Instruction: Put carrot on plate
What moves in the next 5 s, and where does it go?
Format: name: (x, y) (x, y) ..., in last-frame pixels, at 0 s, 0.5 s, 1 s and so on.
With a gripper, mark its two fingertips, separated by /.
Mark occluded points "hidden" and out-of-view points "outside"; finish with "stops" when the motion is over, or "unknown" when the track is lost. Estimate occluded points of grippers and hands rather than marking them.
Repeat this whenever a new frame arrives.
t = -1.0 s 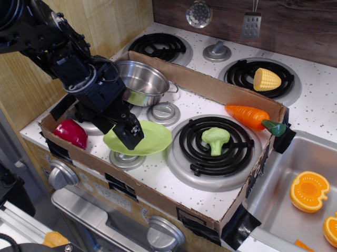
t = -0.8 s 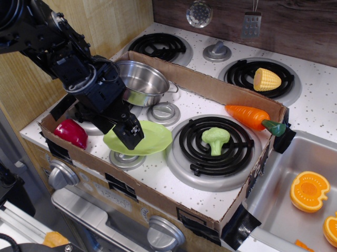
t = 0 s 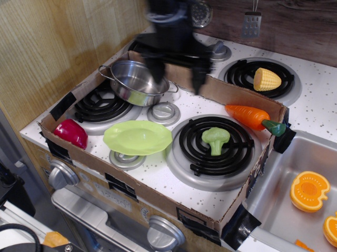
orange toy carrot: (254, 119) (254, 119) (254, 119) (255, 118) (257, 117) (243, 106) (209, 97) (156, 122) (139, 144) (144, 147) (153, 145)
black robot gripper: (158, 83)/(197, 94) (213, 109)/(258, 107) (226, 113)/(267, 104) (239, 124)/(279, 115) (243, 132)/(275, 121) (227, 118)/(259, 114) (191, 107)/(225, 107) (141, 130)/(172, 134) (126, 152)/(155, 155) (121, 149)/(153, 155) (112, 137)/(151, 148)

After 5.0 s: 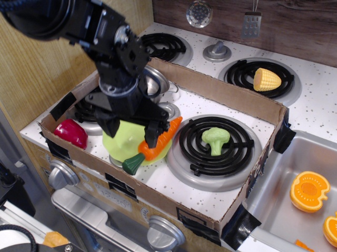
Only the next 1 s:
black robot gripper: (112, 137)/(151, 148) (116, 97)/(159, 114) (121, 86)/(165, 104)

